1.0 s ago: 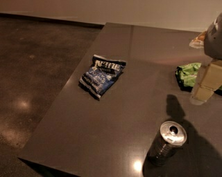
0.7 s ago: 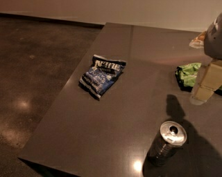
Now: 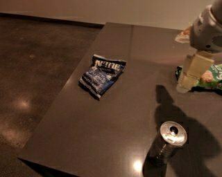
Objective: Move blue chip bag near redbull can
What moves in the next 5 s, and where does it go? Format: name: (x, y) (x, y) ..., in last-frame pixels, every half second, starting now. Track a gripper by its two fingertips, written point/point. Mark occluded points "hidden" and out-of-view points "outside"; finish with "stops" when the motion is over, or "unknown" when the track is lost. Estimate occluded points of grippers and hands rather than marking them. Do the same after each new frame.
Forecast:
blue chip bag: (102, 75) (102, 75) (102, 75) (102, 75) (102, 75) (102, 75) (102, 74) (105, 73) (112, 72) (120, 75) (126, 84)
robot gripper: (181, 91)/(176, 40) (161, 83)/(155, 40) (142, 80)/(137, 42) (128, 82)/(122, 46) (116, 83)/(110, 50) (113, 81)/(109, 56) (110, 79)/(108, 62) (111, 76)/(109, 65) (118, 71)/(117, 64) (129, 73)/(129, 66) (137, 81)/(137, 72)

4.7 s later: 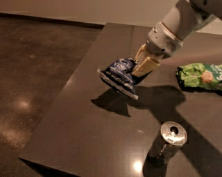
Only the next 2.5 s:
blue chip bag: (123, 76) (128, 87) (133, 99) (135, 105) (136, 108) (137, 110)
robot gripper: (133, 74)/(133, 66) (139, 84)/(139, 75) (145, 94)/(146, 85) (147, 101)/(147, 91) (159, 115)/(145, 85) (170, 128)/(142, 77)

